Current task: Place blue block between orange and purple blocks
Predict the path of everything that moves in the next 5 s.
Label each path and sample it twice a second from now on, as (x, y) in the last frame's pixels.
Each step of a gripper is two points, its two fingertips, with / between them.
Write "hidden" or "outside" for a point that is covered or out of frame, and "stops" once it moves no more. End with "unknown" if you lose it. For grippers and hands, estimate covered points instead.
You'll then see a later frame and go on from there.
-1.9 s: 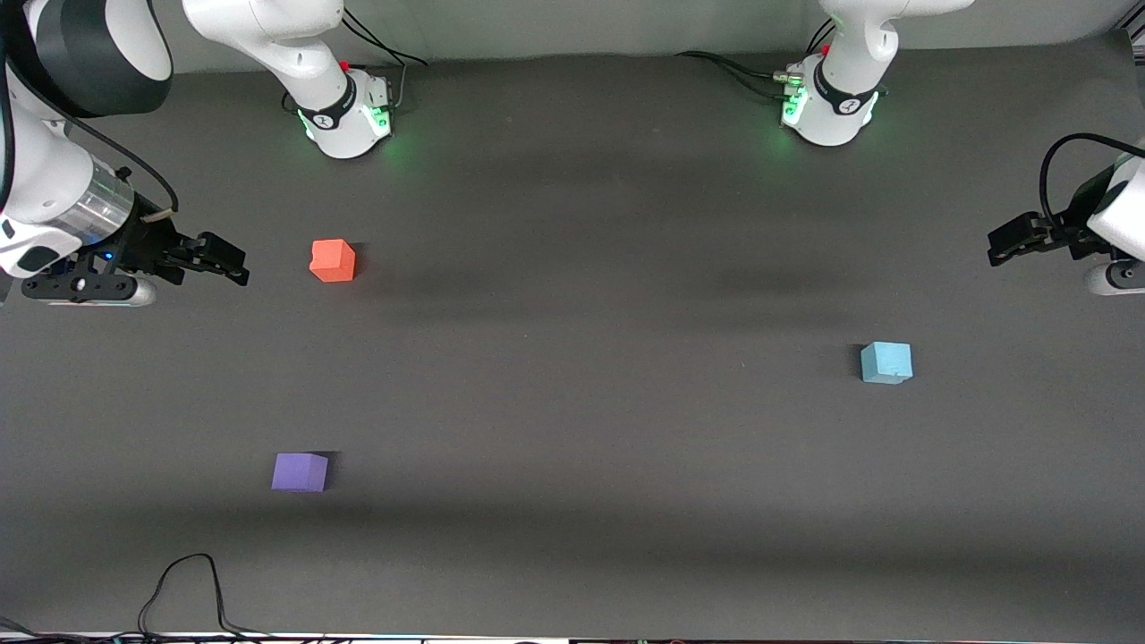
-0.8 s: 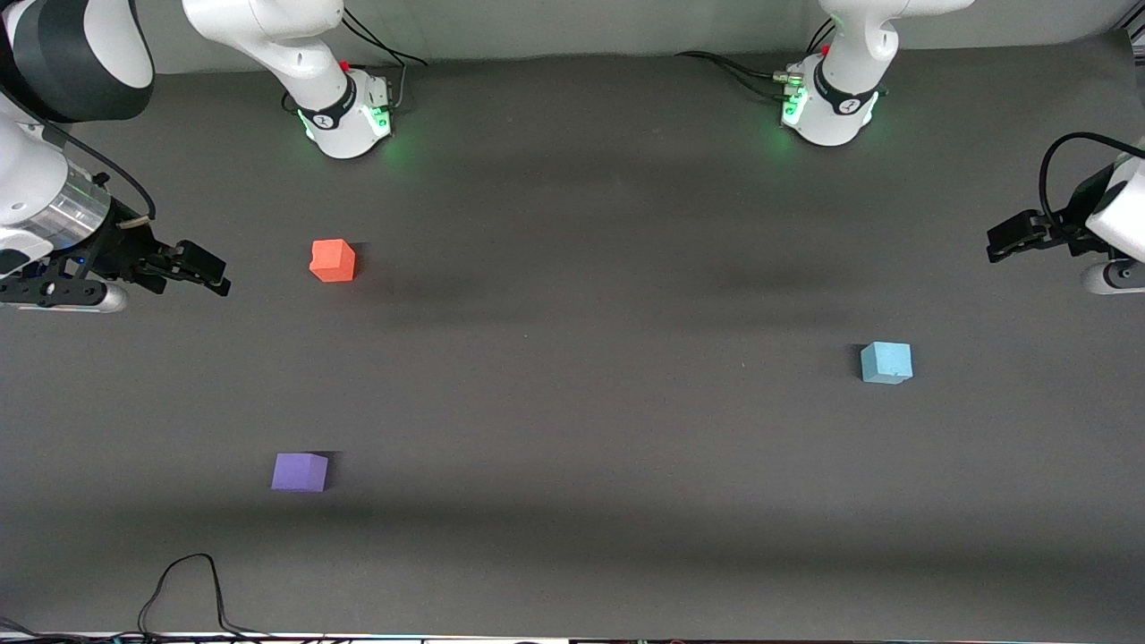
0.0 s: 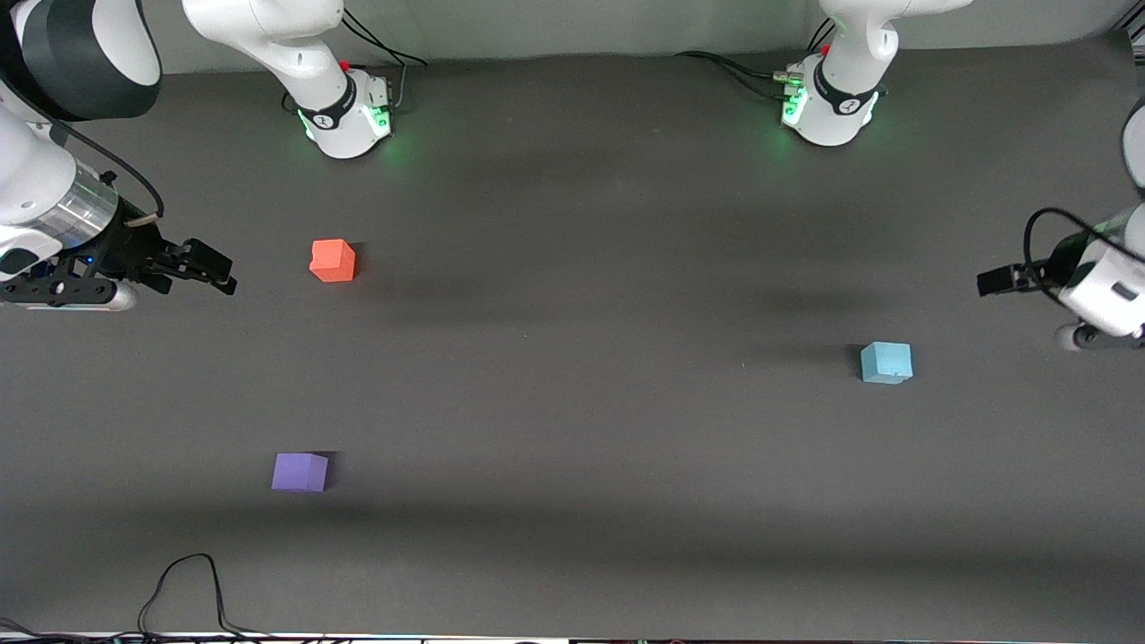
light blue block: (886, 361) (886, 361) (886, 361) (886, 361) (886, 361) (886, 361) (886, 361) (891, 363) (943, 339) (986, 288) hidden
robot's left gripper: (984, 289)/(1053, 281) (935, 338)/(995, 333) (893, 358)/(945, 355) (875, 359)/(924, 355) (868, 357)/(916, 352) (859, 356)/(904, 351) (858, 355)/(903, 350) (870, 356)/(899, 353) (921, 326)/(954, 322) (942, 275)/(981, 272) (698, 264)/(734, 254)
robot's right gripper: (172, 288)/(232, 289) (184, 282)/(244, 281) (186, 278)/(246, 276) (174, 270)/(236, 270) (164, 253)/(228, 252) (163, 242)/(226, 240) (160, 240)/(224, 238) (159, 241)/(222, 239) (148, 241)/(210, 241) stops

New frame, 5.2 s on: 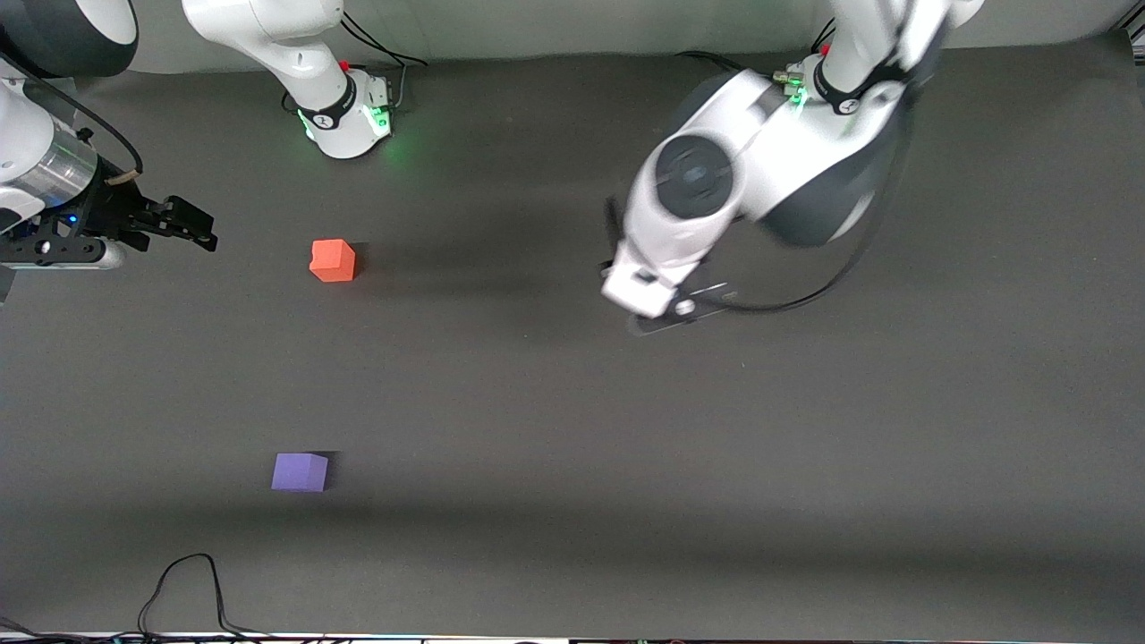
light blue block: hidden hidden (576, 352) (576, 352) (576, 352) (576, 352) (576, 354) (576, 354) (574, 358) (483, 358) (388, 358)
robot's left gripper: (632, 280)/(666, 269) (553, 335)/(580, 326) (551, 346)/(577, 338) (565, 356)/(612, 342) (721, 354)/(783, 345) (917, 297)/(990, 292) (1002, 282)/(1077, 277) (994, 272)/(1068, 269) (991, 269)/(1066, 266) stops
robot's right gripper: (150, 246)/(212, 245) (151, 249)/(213, 249) (177, 272)/(238, 270) (257, 273)/(319, 265) (415, 291)/(475, 284) (512, 336)/(565, 324) (541, 348)/(588, 339) (553, 346)/(600, 336) (557, 354)/(586, 347) (520, 357)/(550, 354) (358, 355)/(388, 356)

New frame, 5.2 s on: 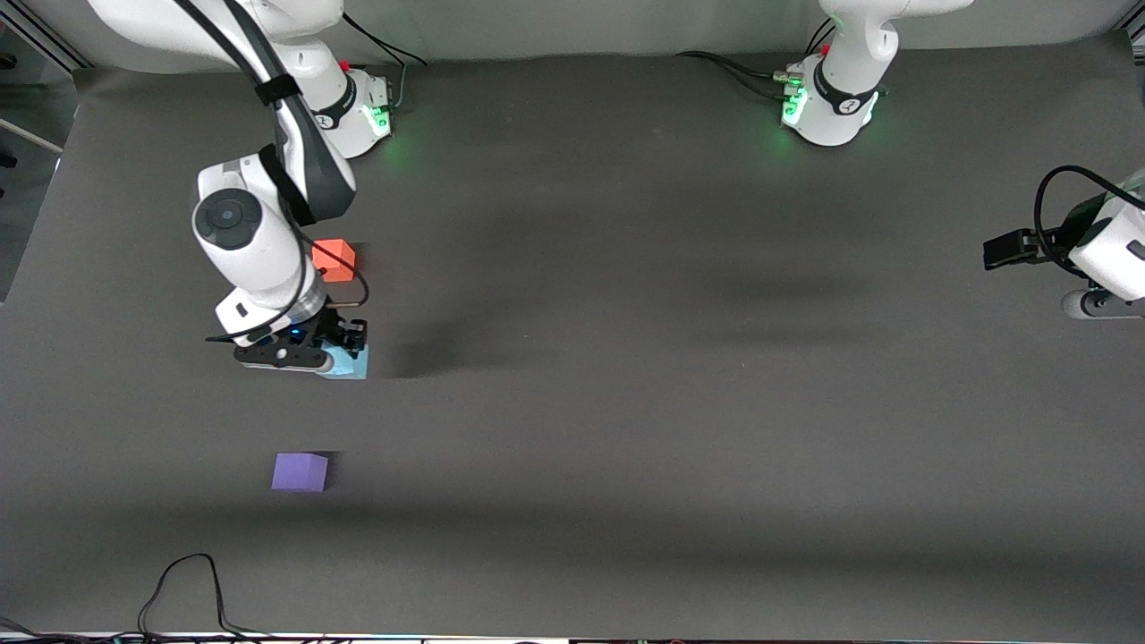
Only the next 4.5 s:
light blue block: (343, 358) (321, 362) stops
robot's right gripper: (324, 351)/(353, 353) (314, 353)/(340, 354) (295, 357)/(320, 357) (299, 359)/(324, 359) (298, 360)/(324, 360) (281, 361)/(328, 362) (228, 326)/(281, 327) (178, 279)/(236, 280) (165, 272)/(225, 271) (158, 263)/(219, 263)

